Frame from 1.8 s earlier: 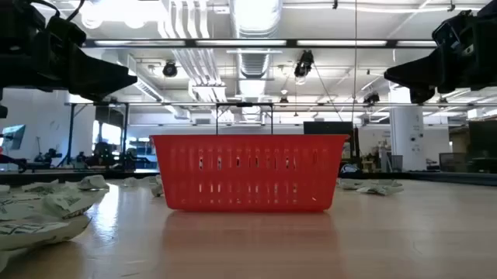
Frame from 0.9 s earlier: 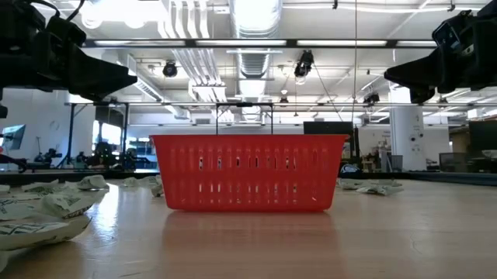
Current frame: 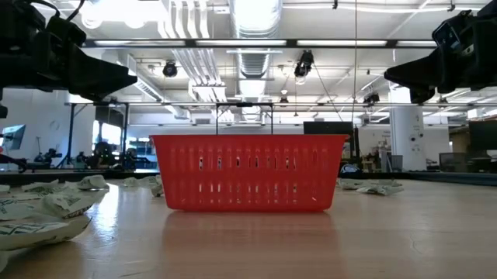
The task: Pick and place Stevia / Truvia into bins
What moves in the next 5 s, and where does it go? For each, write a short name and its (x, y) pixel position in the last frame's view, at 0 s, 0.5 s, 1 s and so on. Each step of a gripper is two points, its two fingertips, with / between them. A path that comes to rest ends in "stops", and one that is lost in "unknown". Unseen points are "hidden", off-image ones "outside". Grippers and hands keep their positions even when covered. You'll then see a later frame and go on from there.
robot's left gripper: (136, 90)/(129, 84) (136, 90)/(129, 84) (136, 90)/(129, 84) (138, 72)/(131, 60) (137, 58)/(130, 42) (149, 70)/(145, 64) (158, 111)/(160, 112) (152, 128)/(148, 131) (135, 159)/(124, 165) (132, 172)/(121, 179) (128, 178)/(119, 184)
robot's right gripper: (387, 74)/(386, 76) (387, 74)/(386, 76) (388, 44)/(386, 47) (386, 56)/(385, 58) (382, 63)/(381, 64) (381, 53)/(380, 55) (378, 59)/(377, 60) (377, 61)/(376, 63) stops

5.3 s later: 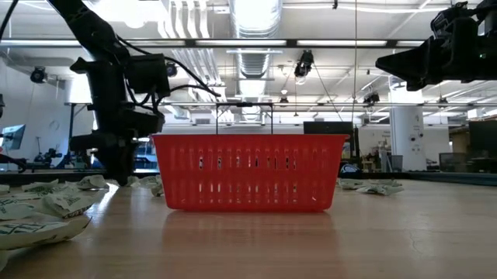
white sweetener packet: (130, 181) (155, 157) (200, 130) (242, 126) (264, 194) stops
robot's left gripper: (125, 181)/(123, 182) (159, 156)/(159, 156) (221, 58)/(220, 57) (240, 129)/(238, 128) (233, 116)/(220, 108) (209, 120)/(197, 113) (191, 121)/(179, 115) (174, 137)/(168, 138) (162, 181)/(154, 184) (166, 172)/(157, 172) (170, 191)/(161, 193)
robot's right gripper: (377, 63)/(376, 65) (377, 63)/(376, 65) (377, 63)/(376, 65) (377, 63)/(376, 65) (374, 96)/(371, 98) (377, 139)/(377, 139) (387, 169)/(387, 165) (389, 182)/(390, 176) (387, 186)/(388, 181) stops

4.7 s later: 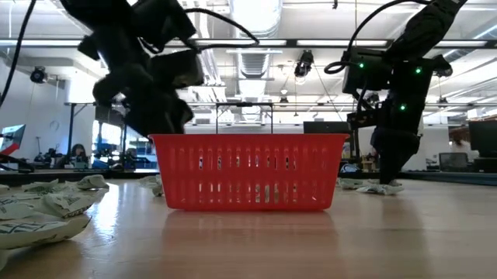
white sweetener packet: (384, 184) (384, 183) (384, 182) (357, 128) (325, 78) (302, 101) (297, 139) (292, 178) (290, 193) stops
white sweetener packet: (164, 189) (159, 189) (154, 189) (153, 189) (153, 189) (152, 189) (149, 189) (146, 190) (144, 189) (155, 171) (182, 131)
robot's left gripper: (189, 163)/(181, 162) (169, 188)/(159, 190) (167, 189)/(157, 190) (167, 189)/(158, 190) (167, 189)/(157, 191) (166, 189)/(157, 191) (168, 174)/(161, 175) (158, 180)/(151, 180) (151, 195)/(144, 195) (158, 179)/(158, 179) (184, 133)/(184, 133)
robot's right gripper: (384, 185)/(385, 182) (383, 185)/(384, 182) (383, 184)/(383, 184) (360, 150)/(360, 150) (322, 63)/(322, 63) (298, 107)/(298, 107) (300, 111)/(289, 114) (305, 103)/(293, 106) (305, 105)/(296, 108) (322, 129)/(319, 128) (362, 150)/(361, 149)

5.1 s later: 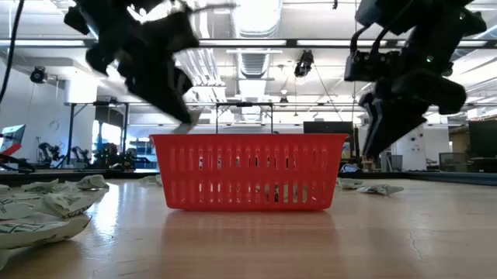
white sweetener packet: (187, 122) (201, 111) (217, 191) stops
white sweetener packet: (380, 190) (380, 190) (380, 190) (385, 190) (389, 191) (358, 163) (304, 101) (285, 142) (266, 183) (262, 191) (262, 191)
robot's left gripper: (192, 119)/(192, 119) (204, 116)/(204, 116) (215, 119)/(203, 118) (208, 93)/(189, 84) (202, 69)/(184, 57) (158, 120)/(150, 121) (148, 132)/(141, 139) (113, 154)/(105, 163) (94, 162)/(87, 170) (101, 170)/(92, 178) (90, 179)/(87, 181)
robot's right gripper: (370, 158)/(367, 157) (376, 179)/(373, 178) (377, 181)/(373, 179) (382, 188)/(376, 185) (386, 192)/(384, 192) (352, 164)/(352, 164) (307, 104)/(307, 104) (289, 119)/(289, 119) (282, 114)/(276, 116) (290, 110)/(275, 114) (294, 110)/(280, 114)

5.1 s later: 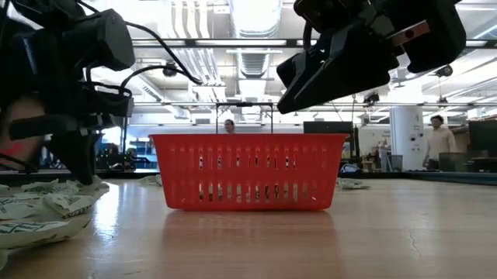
white sweetener packet: (90, 183) (141, 142) (191, 76) (220, 107) (211, 191) stops
white sweetener packet: (352, 184) (352, 184) (352, 184) (352, 184) (352, 184) (353, 184) (355, 185) (349, 168) (327, 110) (294, 92) (261, 172)
white sweetener packet: (85, 188) (94, 187) stops
robot's left gripper: (89, 179)/(89, 179) (133, 146)/(133, 146) (188, 76)/(187, 75) (219, 107)/(217, 107) (209, 103)/(195, 99) (162, 98)/(155, 93) (159, 112)/(152, 109) (157, 113)/(150, 110) (153, 118)/(145, 116) (133, 136)/(126, 135) (116, 148)/(109, 148)
robot's right gripper: (294, 107)/(281, 111) (309, 98)/(300, 101) (351, 143)/(349, 140) (360, 154)/(358, 150) (359, 169)/(355, 164) (343, 181)/(340, 179) (350, 189)/(348, 187) (347, 185)/(347, 185) (319, 115)/(319, 115) (291, 56)/(291, 56) (280, 107)/(272, 109)

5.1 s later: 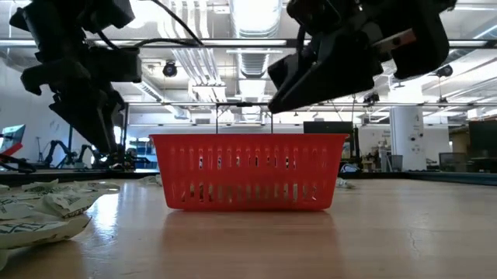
white sweetener packet: (97, 187) (97, 187) (98, 185) (106, 174) (158, 124) (205, 95) (211, 142) (205, 188) stops
white sweetener packet: (342, 183) (342, 183) (342, 183) (342, 183) (342, 183) (342, 183) (342, 183) (342, 183) (344, 183) (346, 180) (342, 168)
robot's left gripper: (111, 150)/(105, 150) (96, 166)/(93, 170) (85, 186)/(80, 189) (95, 178)/(95, 178) (152, 145)/(152, 145) (196, 117)/(196, 117) (208, 120)/(199, 118) (184, 114)/(170, 108) (177, 105)/(166, 98) (176, 106)/(165, 100) (158, 132)/(149, 133)
robot's right gripper: (282, 108)/(271, 111) (294, 100)/(280, 103) (297, 111)/(287, 113) (324, 143)/(319, 142) (335, 143)/(332, 140) (351, 159)/(349, 156) (342, 166)/(341, 163) (341, 176)/(345, 173) (342, 184)/(347, 182) (341, 180)/(342, 180) (323, 163)/(323, 163)

